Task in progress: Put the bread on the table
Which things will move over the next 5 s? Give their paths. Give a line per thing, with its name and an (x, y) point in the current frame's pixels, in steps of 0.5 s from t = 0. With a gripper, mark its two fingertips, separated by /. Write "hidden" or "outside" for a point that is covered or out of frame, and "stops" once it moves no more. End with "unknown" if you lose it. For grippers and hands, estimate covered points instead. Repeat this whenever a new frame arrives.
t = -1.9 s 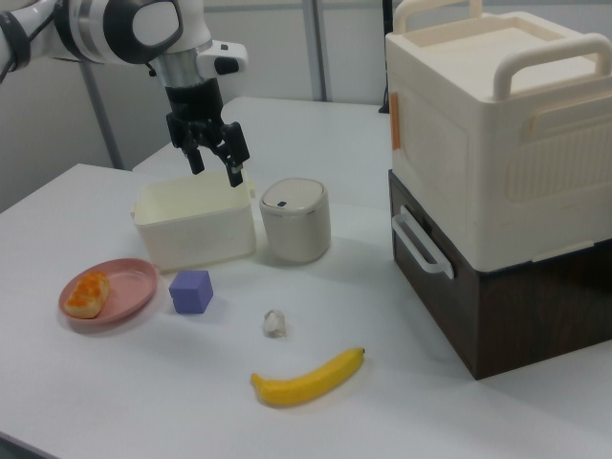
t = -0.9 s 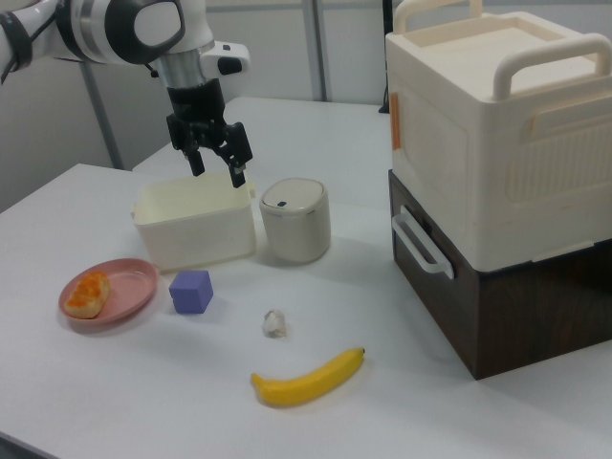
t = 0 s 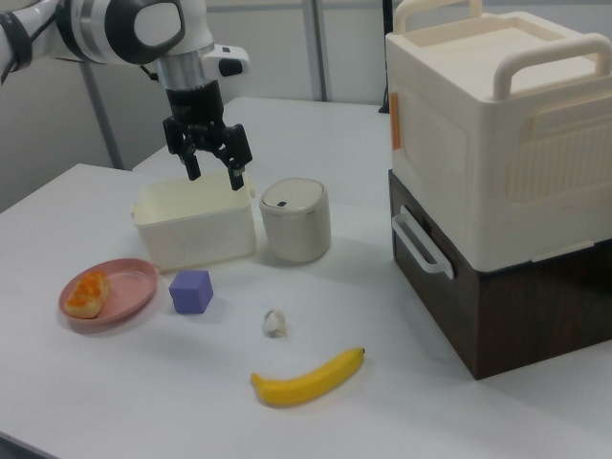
gripper: (238, 189)/(199, 181) (233, 190)/(193, 183) (230, 192)/(189, 185) (222, 201)/(177, 200) (178, 228)/(134, 232) (142, 245)/(107, 250) (126, 264)/(99, 268) (101, 271)/(69, 278) (93, 275)/(57, 277) (98, 294)/(63, 296) (99, 300)/(81, 301)

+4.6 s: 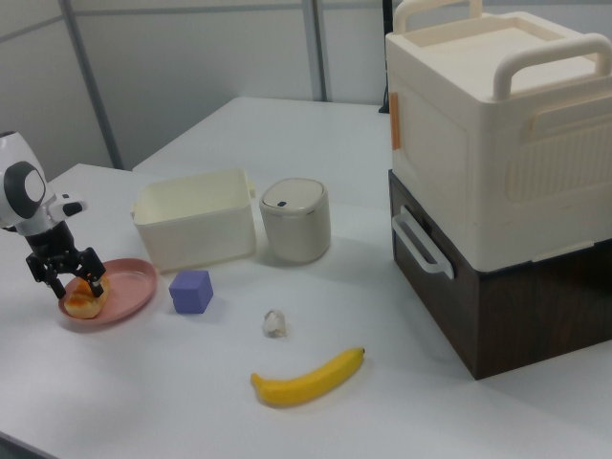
orange-topped bread roll: (87, 296) (84, 281) (82, 267) (122, 271) (194, 287) (214, 305) (222, 322) (222, 332) (219, 339) (217, 345) (217, 345)
gripper: (99, 296)/(64, 297) (98, 300)/(84, 300) (91, 278)/(86, 279) (121, 263)/(116, 265) (202, 292)/(196, 294) (238, 317)/(232, 319) (233, 329)/(227, 331) (235, 328)/(217, 334) (247, 315)/(200, 331) (253, 270)/(205, 285) (255, 226)/(203, 233)

